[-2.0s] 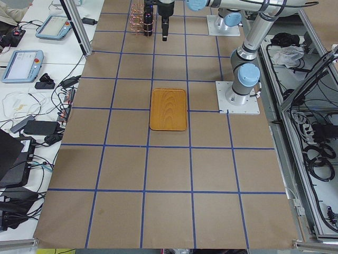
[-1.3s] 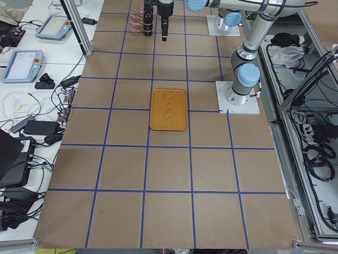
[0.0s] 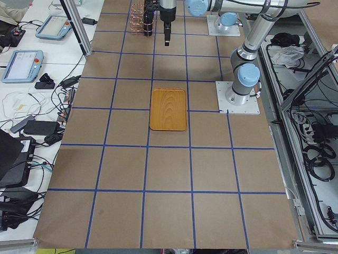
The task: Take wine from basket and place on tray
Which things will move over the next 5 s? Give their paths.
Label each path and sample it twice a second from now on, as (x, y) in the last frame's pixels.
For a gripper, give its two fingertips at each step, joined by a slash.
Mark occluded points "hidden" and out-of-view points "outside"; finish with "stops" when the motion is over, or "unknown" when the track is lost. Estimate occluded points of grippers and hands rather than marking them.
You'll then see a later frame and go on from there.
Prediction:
robot's right gripper: outside (149, 2)/outside (146, 2)/outside (147, 3)/(147, 0) (147, 3)/(147, 0) outside outside outside (168, 8)/(168, 5) (162, 21)/(163, 19) (155, 34)/(157, 31)

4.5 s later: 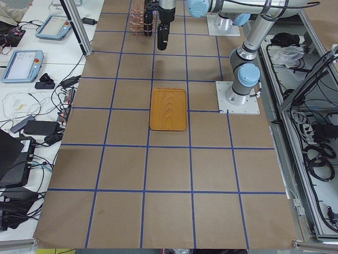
dark wine bottle: (163, 35) (160, 42) (157, 48) (155, 52) (155, 54) (156, 56) (158, 58) (160, 61) (161, 63) stops
robot's left gripper: (165, 46)/(166, 36) (165, 46)/(166, 36) (165, 47)/(166, 37) (165, 47)/(166, 37) (165, 47)/(166, 37) (164, 48)/(166, 38) (164, 51)/(166, 41) (167, 53)/(168, 43) (167, 58)/(169, 47) (168, 59)/(169, 48) (167, 61)/(168, 49)
robot's right gripper: (162, 22)/(163, 19) (155, 34)/(157, 31) (154, 38)/(156, 35) (154, 38)/(156, 35) (154, 40)/(156, 38) (156, 45)/(158, 42) (157, 47)/(160, 45) (160, 49)/(162, 47) (159, 50)/(162, 46) (153, 42)/(159, 36) (154, 20)/(158, 13)

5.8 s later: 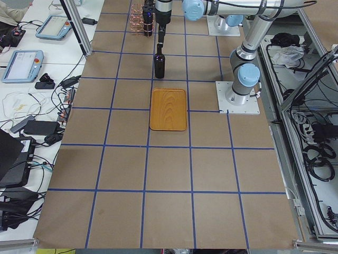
dark wine bottle: (160, 64) (160, 64) (160, 64) (160, 64) (160, 64) (160, 64) (160, 64) (158, 63) (157, 66) (160, 78) (164, 90)
robot's left gripper: (161, 47)/(162, 37) (159, 44)/(161, 34) (157, 48)/(159, 39) (160, 55)/(161, 45) (159, 55)/(161, 48) (159, 55)/(160, 48) (159, 54)/(161, 49) (159, 53)/(160, 49) (154, 51)/(155, 47) (156, 68)/(158, 64) (164, 82)/(165, 78)

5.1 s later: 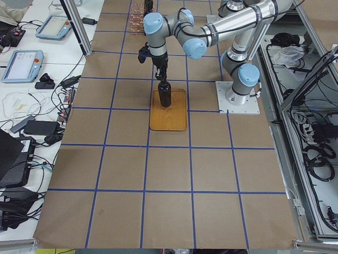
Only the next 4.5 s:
dark wine bottle: (164, 92) (167, 96) (167, 97) stops
robot's left gripper: (164, 84)/(165, 79) (165, 87)/(167, 82) (166, 88)/(167, 84) (165, 89)/(167, 82) (166, 83)/(169, 71) (169, 64)/(169, 52) (167, 46)/(169, 36) (168, 37)/(170, 27) stops

